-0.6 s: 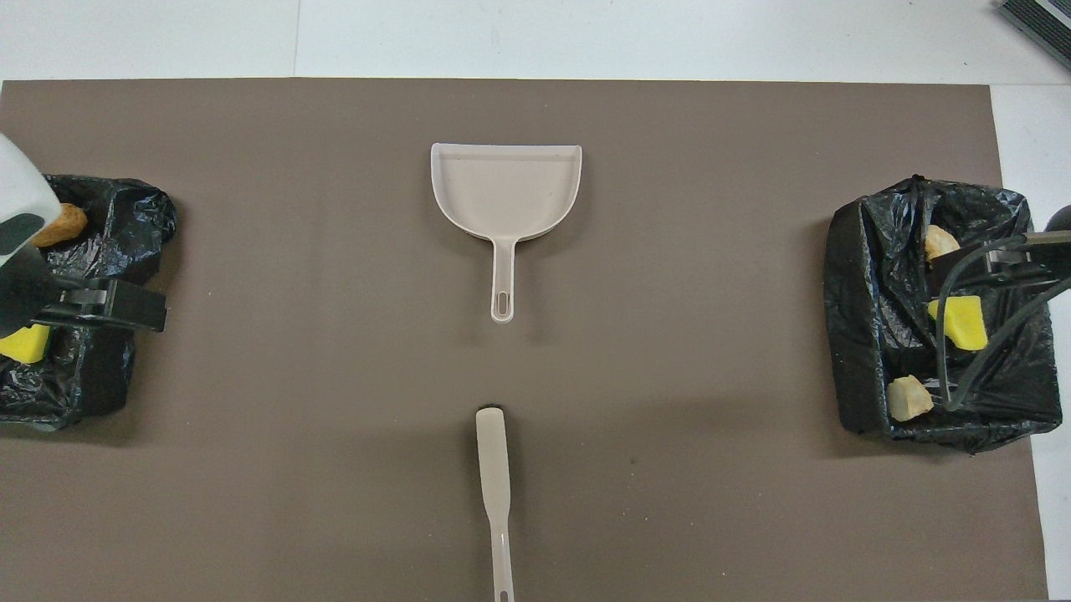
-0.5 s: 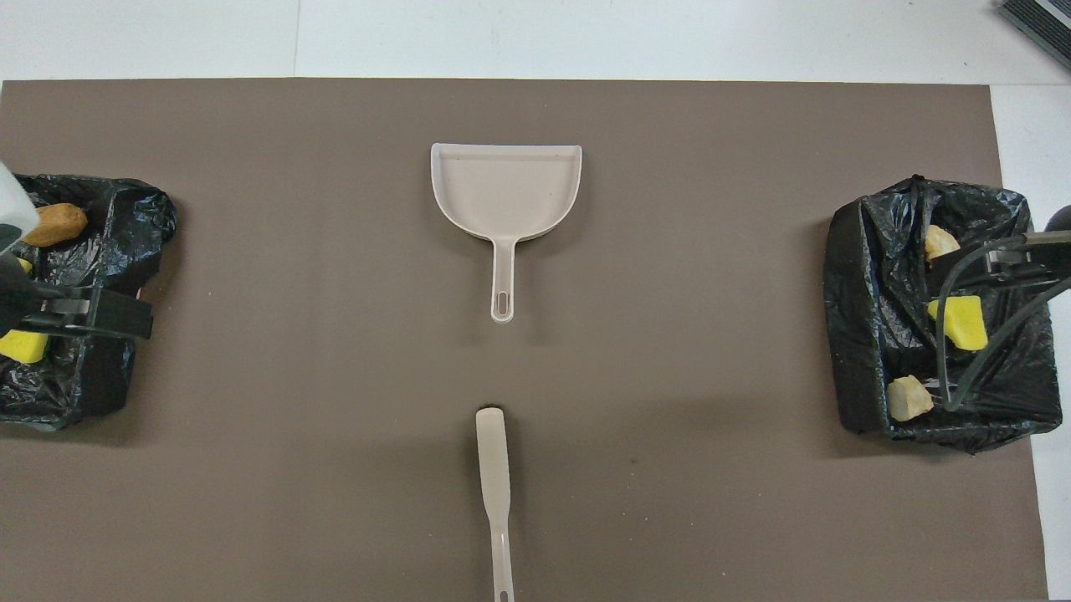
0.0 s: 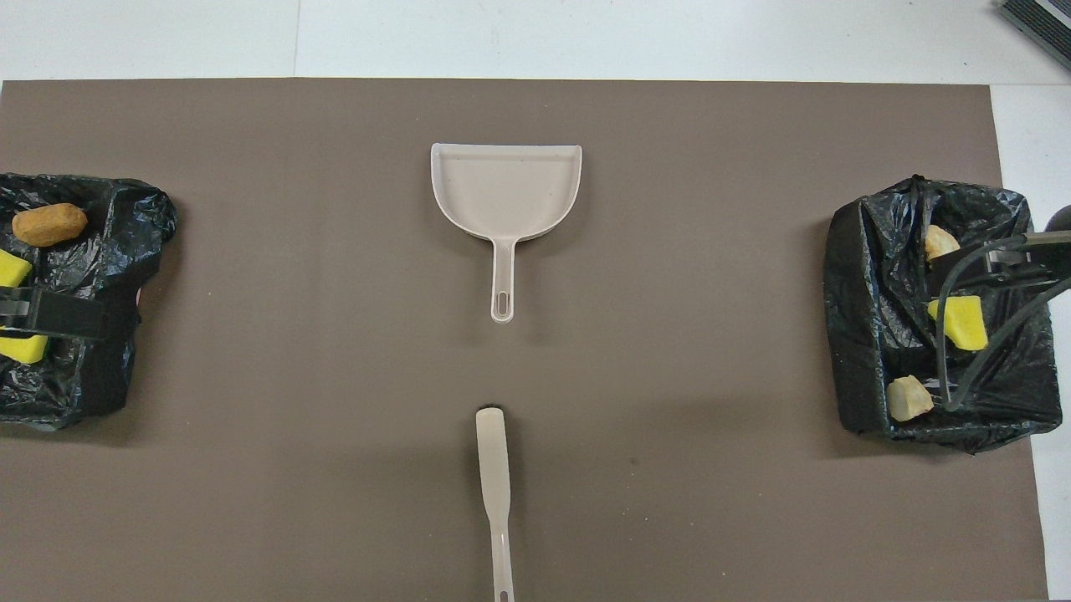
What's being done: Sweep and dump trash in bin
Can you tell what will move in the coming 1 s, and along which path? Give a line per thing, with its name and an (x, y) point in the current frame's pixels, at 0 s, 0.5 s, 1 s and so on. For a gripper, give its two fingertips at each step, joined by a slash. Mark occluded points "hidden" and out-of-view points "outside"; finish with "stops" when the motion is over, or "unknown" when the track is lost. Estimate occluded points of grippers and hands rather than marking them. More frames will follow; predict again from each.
robot's left gripper: (94, 324)/outside (75, 291)/outside (69, 294)/outside

